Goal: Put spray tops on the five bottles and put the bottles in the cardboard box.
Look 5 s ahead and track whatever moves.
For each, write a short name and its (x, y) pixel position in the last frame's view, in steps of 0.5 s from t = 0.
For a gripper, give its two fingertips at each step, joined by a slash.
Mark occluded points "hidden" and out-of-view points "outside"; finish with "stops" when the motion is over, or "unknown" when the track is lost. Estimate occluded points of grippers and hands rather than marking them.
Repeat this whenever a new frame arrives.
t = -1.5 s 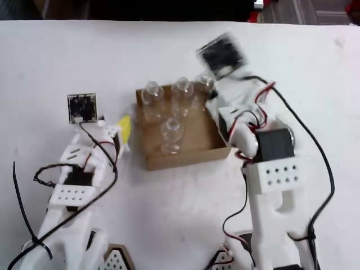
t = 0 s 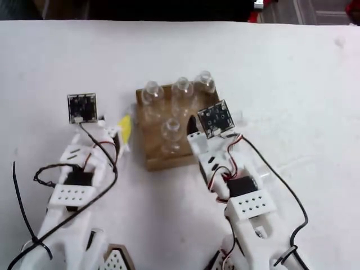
white spray top: hidden hidden hidden (109, 130) (109, 130) (109, 130) (109, 130) (108, 130) (106, 133) (104, 135) (102, 135)
left gripper: (102, 116)/(128, 115) (102, 116)/(128, 115) (102, 116)/(128, 115) (93, 118)/(118, 114) (69, 104)/(97, 100) (61, 104)/(91, 103) (77, 116)/(102, 113) (87, 125)/(109, 118) (90, 127)/(111, 116) (93, 129)/(111, 119) (95, 130)/(105, 124)
right gripper: (192, 115)/(213, 114) (216, 110)/(238, 110) (241, 105)/(264, 106) (252, 118)/(266, 120) (254, 120)/(265, 123) (253, 119)/(264, 122) stops

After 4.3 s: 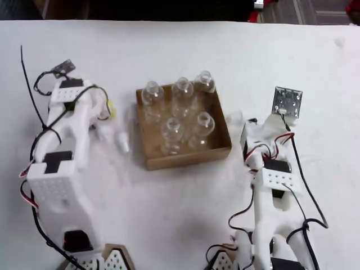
white spray top: (104, 135) (103, 135) (96, 117) (99, 102) hidden hidden (86, 89) (116, 42) (139, 10) (133, 24) (132, 32)
left gripper: (92, 129)/(114, 116) (94, 130)/(107, 122) (88, 111)/(98, 105) (95, 92)/(106, 88) (98, 92)/(110, 89) (90, 89)/(104, 87) (80, 81)/(97, 78) (106, 29)/(127, 28) (131, 1)/(148, 0) (126, 17)/(141, 15) (125, 25)/(140, 22)

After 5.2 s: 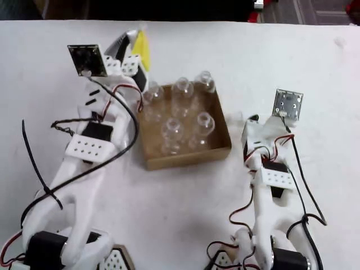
white spray top: (134, 40) (142, 57) (144, 71) (146, 78) (147, 79) (148, 82) (149, 85) (151, 90) stops
left gripper: (127, 33)/(141, 30) (137, 49)/(150, 48) (139, 62)/(152, 62) (141, 69)/(154, 69) (141, 71)/(154, 71) (142, 74)/(155, 74) (143, 75)/(159, 76) (124, 67)/(143, 69) (47, 92)/(70, 86) (56, 115)/(75, 114) (68, 122)/(86, 125)

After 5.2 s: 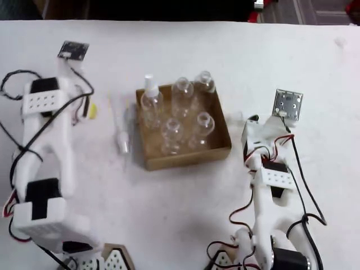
white spray top: (121, 137) (121, 137) (121, 137) (121, 137) (120, 137) (119, 137) (119, 137) (112, 148) (112, 154) stops
left gripper: (76, 115)/(93, 118) (100, 98)/(116, 101) (110, 105)/(124, 108) (105, 107)/(117, 113) (90, 115)/(100, 123) (87, 95)/(100, 100) (108, 101)/(120, 106) (90, 132)/(100, 142) (80, 154)/(90, 167) (102, 143)/(109, 158) (113, 144)/(117, 160)

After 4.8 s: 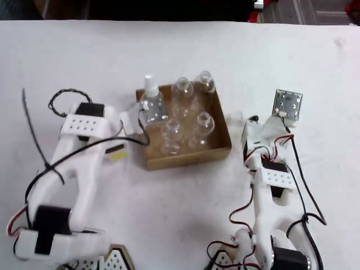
white spray top: (112, 154) (112, 154) (112, 154) (113, 153) hidden hidden hidden hidden hidden (179, 18) (174, 22)
left gripper: (109, 144)/(114, 160) (118, 144)/(123, 160) (119, 145)/(123, 160) (120, 146)/(124, 159) (123, 140)/(128, 152) (128, 129)/(136, 141) (134, 119)/(143, 130) (147, 84)/(159, 92) (161, 43)/(177, 48) (172, 12)/(190, 14) (167, 17)/(184, 17)

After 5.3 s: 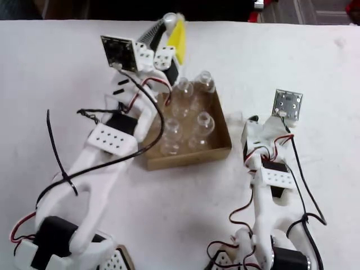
white spray top: (170, 25) (175, 42) (182, 64) (182, 71) (182, 79) (182, 87) stops
left gripper: (164, 20)/(181, 20) (170, 34)/(184, 35) (177, 55)/(191, 56) (177, 61)/(197, 67) (177, 68)/(204, 77) (177, 75)/(210, 87) (162, 60)/(199, 72) (105, 65)/(147, 68) (93, 99)/(132, 100) (103, 107)/(136, 106) (109, 108)/(136, 105)

